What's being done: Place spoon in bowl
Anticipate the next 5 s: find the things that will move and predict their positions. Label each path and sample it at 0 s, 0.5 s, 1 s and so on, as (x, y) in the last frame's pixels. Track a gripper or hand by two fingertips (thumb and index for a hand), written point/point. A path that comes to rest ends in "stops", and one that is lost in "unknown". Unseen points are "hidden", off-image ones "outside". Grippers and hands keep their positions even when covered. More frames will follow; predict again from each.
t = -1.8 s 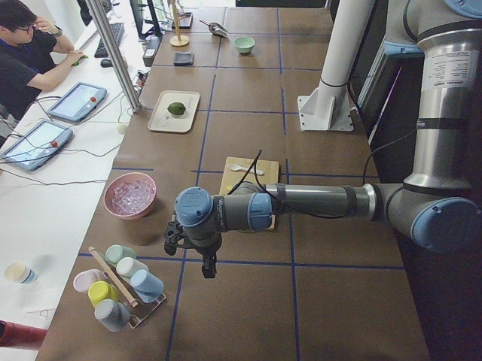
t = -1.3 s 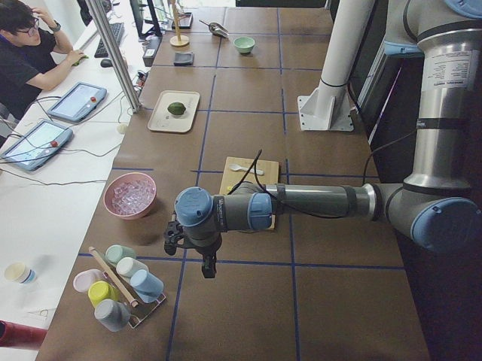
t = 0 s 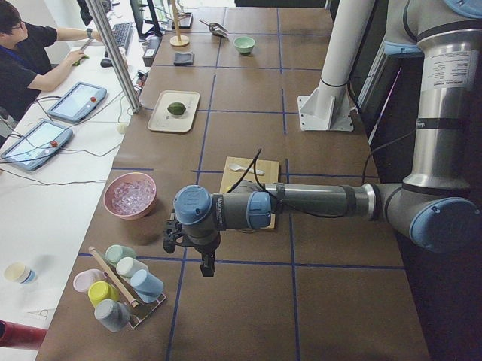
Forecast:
light green bowl: (244, 45) (244, 45) (244, 45) (244, 45) (244, 45) (243, 43) (241, 39) (240, 45) (237, 75) (238, 93) (240, 103)
hand on the left: (99, 40)/(105, 37) (76, 36)/(79, 32) (53, 32)/(52, 28) (30, 28)/(26, 23) (36, 25)/(32, 19) (38, 25)/(33, 18) (34, 26)/(29, 19) (31, 27)/(26, 20) (31, 27)/(26, 20) (32, 29)/(26, 22) (34, 32)/(28, 25)
robot's left gripper: (212, 270)/(214, 242) (211, 268)/(213, 240) (210, 266)/(213, 238) (210, 265)/(212, 237) (209, 265)/(212, 237) (209, 264)/(212, 236) (208, 262)/(211, 234) (208, 255)/(210, 228) stops
robot's right gripper: (236, 3)/outside (232, 3)/outside (233, 23)/(234, 18) (240, 38)/(241, 32) (244, 41)/(245, 34) (245, 41)/(246, 38) (245, 37)/(245, 37) (237, 31)/(237, 31) (237, 60)/(238, 60) (243, 89)/(243, 89) (244, 97)/(244, 97)

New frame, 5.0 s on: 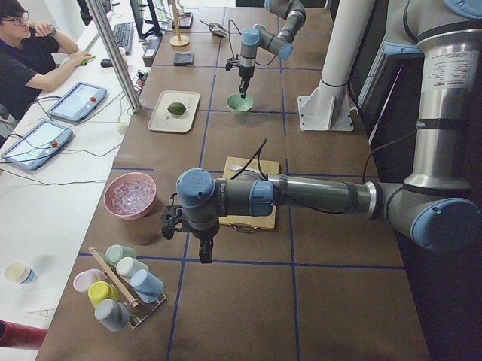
hand on the left: (35, 32)/(28, 25) (33, 31)/(27, 23) (32, 30)/(27, 22) (33, 30)/(28, 23) (33, 30)/(29, 24) (33, 31)/(30, 25) (34, 33)/(28, 26) (34, 34)/(26, 28) (38, 37)/(30, 30) (44, 40)/(35, 31) (43, 40)/(34, 29)
robot's left gripper: (209, 258)/(211, 230) (209, 258)/(211, 230) (203, 233)/(209, 208) (219, 187)/(222, 166) (232, 172)/(234, 154) (243, 170)/(244, 154) (242, 175)/(244, 160) (242, 175)/(244, 161) stops
robot's right gripper: (244, 97)/(244, 97) (244, 100)/(247, 95) (238, 93)/(242, 85) (232, 79)/(236, 71) (228, 62)/(230, 54) (229, 39)/(228, 31) (229, 29)/(228, 21) stops

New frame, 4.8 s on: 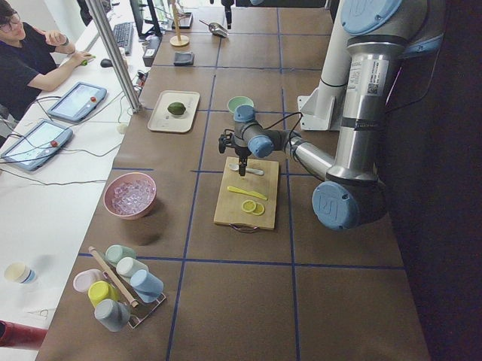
white plastic spoon: (246, 169) (246, 169) (247, 161) (251, 137) (254, 114) (252, 100) (250, 98) (248, 102) (247, 105) stops
hand on the left: (47, 42)/(38, 32) (38, 37)/(29, 27) (32, 34)/(23, 24) (30, 34)/(23, 24) (28, 34)/(23, 25) (31, 33)/(26, 23) stops
robot's left gripper: (243, 176)/(245, 164) (244, 175)/(245, 166) (247, 169)/(247, 167) (254, 153)/(254, 150) (253, 113)/(252, 111) (251, 100)/(250, 98) (251, 100)/(251, 98) (250, 100)/(250, 98) (249, 103)/(248, 97) (247, 103)/(244, 91) (238, 120)/(238, 106)

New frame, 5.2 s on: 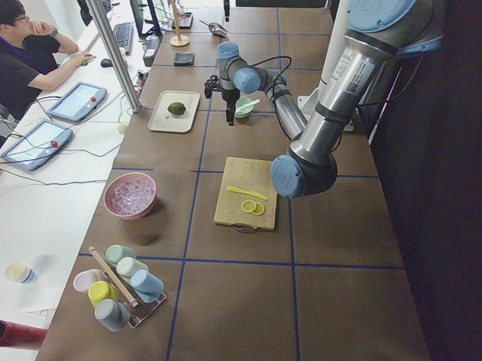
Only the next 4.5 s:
robot's left gripper: (230, 128)/(232, 114) (205, 171)/(212, 154) (195, 216)/(203, 193) (197, 243)/(206, 218) (202, 270)/(210, 242) (212, 279)/(218, 251) (212, 273)/(217, 244) (212, 274)/(217, 246) stops
robot's right gripper: (227, 21)/(226, 13) (229, 7)/(228, 0) (239, 6)/(237, 1) stops

